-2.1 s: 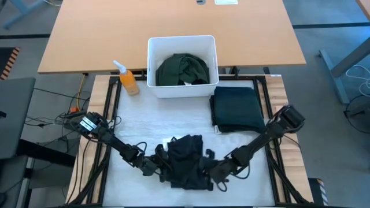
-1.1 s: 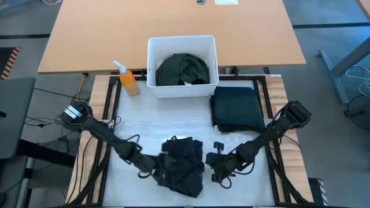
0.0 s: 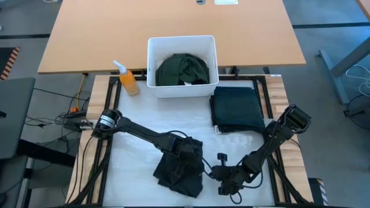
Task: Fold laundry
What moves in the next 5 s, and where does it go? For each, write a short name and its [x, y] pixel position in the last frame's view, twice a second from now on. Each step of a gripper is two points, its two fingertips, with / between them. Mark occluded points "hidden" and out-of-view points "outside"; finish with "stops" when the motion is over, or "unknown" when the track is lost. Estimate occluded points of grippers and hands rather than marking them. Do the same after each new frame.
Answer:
dark navy shorts: [181, 166] [181, 166] [181, 166] [180, 167] [178, 167] [177, 167] [177, 167] [176, 164] [176, 164] [175, 163] [172, 158]
robot's left gripper: [193, 159]/[190, 166] [189, 162]/[189, 162] [162, 171]/[162, 171] [149, 179]/[149, 179] [143, 174]/[143, 174] [161, 167]/[161, 170] [183, 161]/[182, 164] [166, 141]/[166, 141] [171, 150]/[171, 150] [178, 145]/[178, 145] [173, 124]/[173, 124]
robot's right gripper: [209, 175]/[209, 175] [207, 174]/[207, 174] [200, 173]/[200, 173] [181, 170]/[181, 170] [167, 181]/[167, 181] [184, 172]/[184, 172] [190, 181]/[190, 181] [192, 178]/[192, 177] [183, 174]/[183, 173] [169, 180]/[169, 180] [165, 180]/[165, 180]

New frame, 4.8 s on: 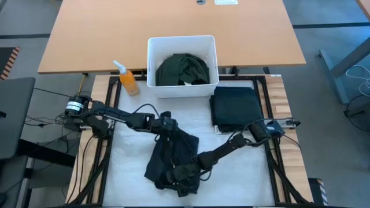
dark navy shorts: [173, 160] [169, 154] [170, 155] [171, 152] [173, 150] [180, 153] [188, 158] [187, 156] stops
robot's left gripper: [177, 131]/[177, 131] [164, 125]/[164, 125] [157, 161]/[157, 161] [154, 171]/[154, 171] [157, 165]/[157, 165] [177, 180]/[177, 180] [170, 167]/[170, 167] [172, 144]/[171, 150] [173, 137]/[171, 143] [172, 138]/[172, 139] [173, 126]/[173, 126]
robot's right gripper: [166, 185]/[166, 184] [169, 173]/[169, 173] [179, 167]/[179, 166] [180, 168]/[180, 168] [180, 169]/[180, 168] [186, 176]/[186, 175] [190, 175]/[190, 174] [189, 174]/[189, 174] [188, 173]/[188, 173] [188, 173]/[188, 172] [186, 177]/[186, 176]

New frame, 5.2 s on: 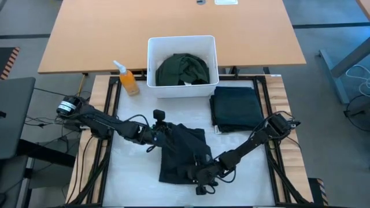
dark navy shorts: [184, 155] [181, 149] [178, 145] [178, 145] [178, 145] [178, 145] [177, 145] [171, 147] [168, 149] stops
robot's left gripper: [172, 122]/[172, 122] [166, 122]/[166, 122] [159, 118]/[159, 118] [155, 131]/[155, 136] [165, 146]/[164, 152] [172, 150]/[171, 155] [162, 153]/[162, 153] [158, 158]/[158, 158] [150, 165]/[150, 166] [162, 171]/[161, 176] [156, 175]/[155, 178]
robot's right gripper: [186, 179]/[186, 178] [182, 169]/[182, 168] [183, 177]/[183, 177] [185, 176]/[185, 175] [185, 176]/[185, 175] [185, 177]/[185, 177] [187, 178]/[187, 178] [178, 170]/[178, 169] [179, 172]/[179, 172] [179, 172]/[179, 171] [184, 175]/[184, 175]

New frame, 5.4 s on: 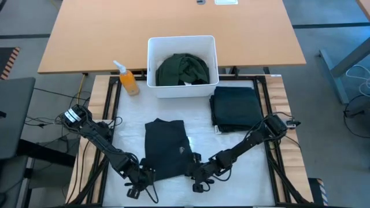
dark navy shorts: [168, 150] [169, 150] [169, 150] [169, 150] [167, 149] [162, 147] [169, 154] [175, 162] [182, 170] stops
robot's left gripper: [147, 184]/[147, 184] [164, 169]/[164, 169] [170, 161]/[170, 161] [170, 160]/[170, 160] [170, 155]/[170, 155] [171, 145]/[171, 145] [172, 157]/[172, 157] [176, 169]/[176, 169] [169, 157]/[169, 157] [156, 151]/[156, 151] [155, 149]/[155, 149]
robot's right gripper: [185, 177]/[185, 176] [193, 183]/[191, 182] [198, 171]/[193, 165] [197, 167]/[192, 163] [186, 172]/[182, 169] [180, 170]/[180, 170] [204, 185]/[203, 184] [211, 189]/[209, 183] [196, 168]/[194, 158] [174, 149]/[173, 139] [169, 150]/[168, 146]

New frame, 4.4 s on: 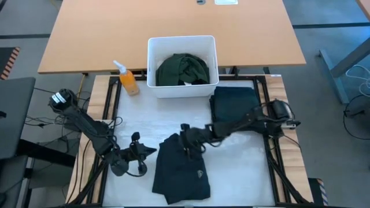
dark navy shorts: [182, 170] [182, 170] [179, 167] [178, 164] [177, 163] [177, 163] [177, 163] [177, 163] [176, 163] [172, 165] [168, 166]
robot's left gripper: [157, 150]/[157, 150] [156, 149]/[156, 149] [156, 149]/[156, 149] [156, 149]/[156, 149] [171, 167]/[171, 167] [167, 170]/[167, 171] [168, 171]/[164, 178] [172, 174]/[168, 181] [170, 178]/[170, 179] [155, 186]/[155, 186] [149, 185]/[149, 185]
robot's right gripper: [175, 152]/[174, 141] [169, 151]/[168, 144] [166, 141]/[166, 140] [169, 134]/[169, 132] [181, 134]/[182, 126] [192, 150]/[192, 143] [193, 154]/[193, 147] [192, 153]/[192, 147] [192, 153]/[192, 147] [193, 153]/[194, 147] [186, 147]/[187, 140]

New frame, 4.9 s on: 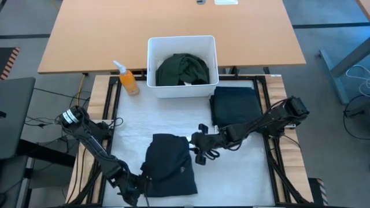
dark navy shorts: [169, 166] [162, 164] [156, 157] [148, 153] [145, 152] [145, 151] [145, 151] [145, 151] [145, 151] [145, 153] [147, 161]
robot's left gripper: [151, 188]/[151, 188] [140, 167]/[140, 167] [128, 147]/[128, 151] [119, 142]/[120, 147] [118, 143]/[116, 148] [145, 152]/[145, 158] [158, 179]/[156, 185] [151, 179]/[149, 185] [140, 177]/[139, 183] [136, 179]/[136, 180] [128, 185]/[128, 185]
robot's right gripper: [188, 149]/[188, 143] [180, 150]/[180, 143] [177, 146]/[176, 139] [172, 145]/[171, 138] [161, 149]/[159, 143] [168, 151]/[167, 145] [179, 162]/[177, 156] [175, 159]/[174, 153] [174, 155]/[174, 151] [180, 156]/[180, 156] [187, 178]/[186, 175]

